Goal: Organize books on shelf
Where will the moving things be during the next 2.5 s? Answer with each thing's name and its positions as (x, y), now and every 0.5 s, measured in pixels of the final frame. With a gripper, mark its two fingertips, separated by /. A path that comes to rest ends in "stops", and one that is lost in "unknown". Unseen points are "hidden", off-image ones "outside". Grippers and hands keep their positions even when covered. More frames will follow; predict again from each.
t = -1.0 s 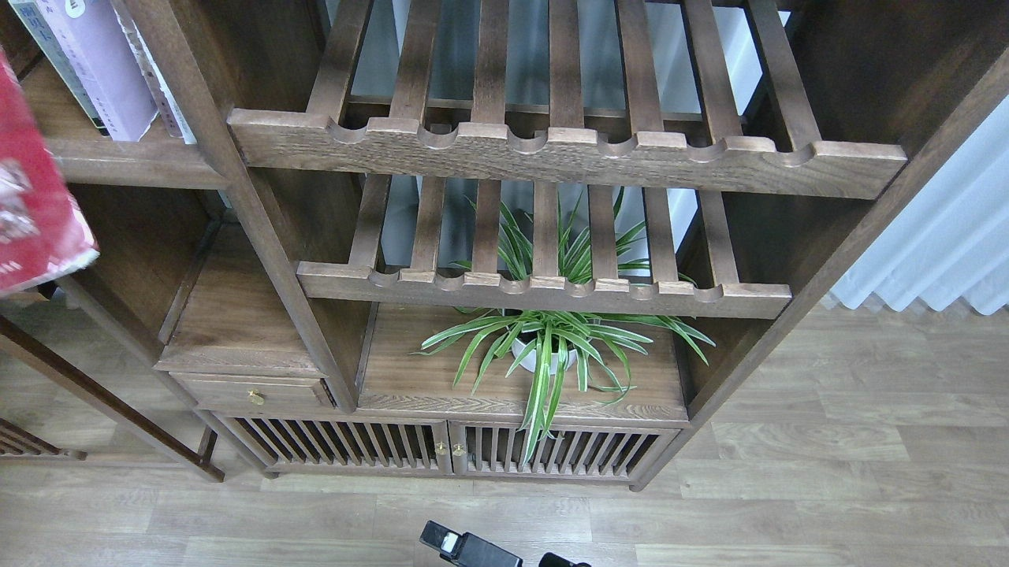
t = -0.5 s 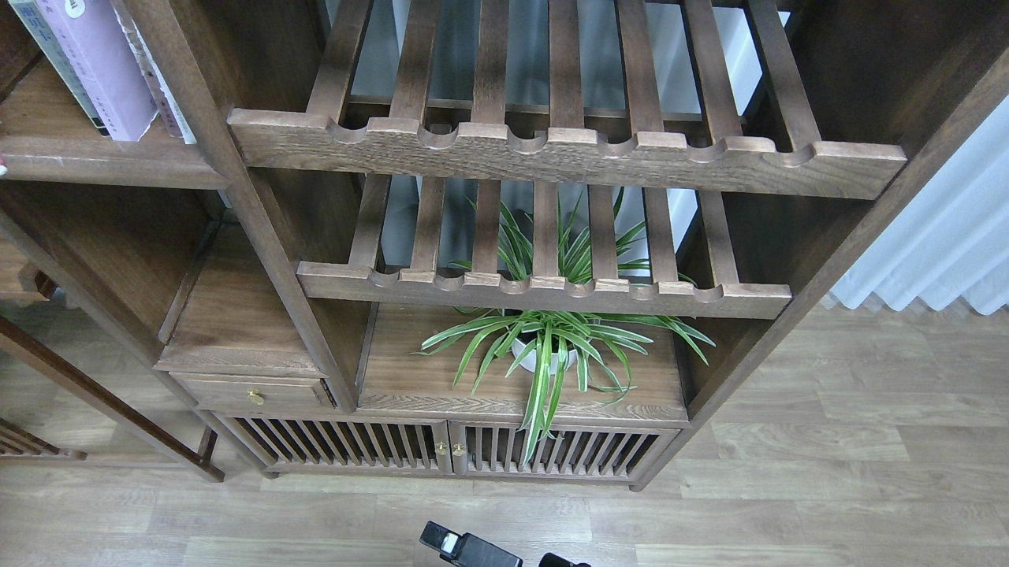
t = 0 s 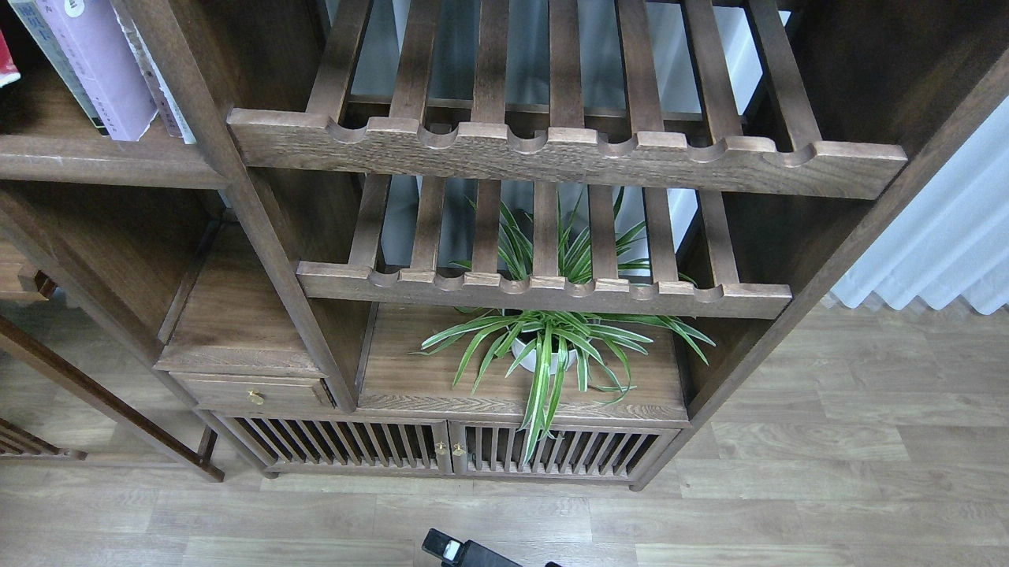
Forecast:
red book: (3, 54) (30, 24) (34, 46) (38, 68) stops
robot's left gripper: outside outside outside outside outside (41, 107)/(115, 172)
robot's right gripper: (457, 505)/outside (457, 504)/outside (459, 504)/outside (470, 480)/(428, 550) (490, 441)/(445, 505) (495, 428)/(450, 490)

